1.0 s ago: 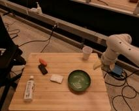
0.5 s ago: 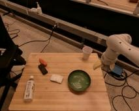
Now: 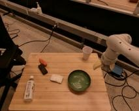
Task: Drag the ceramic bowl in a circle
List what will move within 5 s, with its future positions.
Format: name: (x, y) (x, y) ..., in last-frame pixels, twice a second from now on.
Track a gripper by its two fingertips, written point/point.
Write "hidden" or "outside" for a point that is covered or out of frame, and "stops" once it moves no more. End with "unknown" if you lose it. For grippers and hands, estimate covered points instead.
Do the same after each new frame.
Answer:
green ceramic bowl: (79, 81) (79, 81) (79, 81) (79, 81) (79, 81) (79, 81) (79, 81) (80, 80) (82, 77) (80, 75) (79, 81)
robot's right gripper: (96, 70)/(111, 69) (96, 70)/(111, 69) (95, 71)/(111, 70) (91, 71)/(105, 71) (89, 75)/(102, 75) (87, 80)/(100, 79) (87, 84)/(94, 83) (90, 81)/(91, 81) (92, 74)/(93, 74) (86, 68)/(87, 68) (84, 76)/(85, 76)

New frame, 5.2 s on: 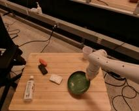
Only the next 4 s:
green ceramic bowl: (79, 83) (85, 77) (77, 77) (75, 77) (76, 76) (77, 76) (79, 75) (81, 74) (79, 73)
robot's right gripper: (90, 80)/(91, 80) (97, 75)/(98, 75) (86, 72)/(87, 72) (90, 81)/(91, 80) (101, 77)/(101, 77) (86, 72)/(87, 71) (92, 81)/(93, 81) (95, 71)/(96, 71) (84, 72)/(85, 72)

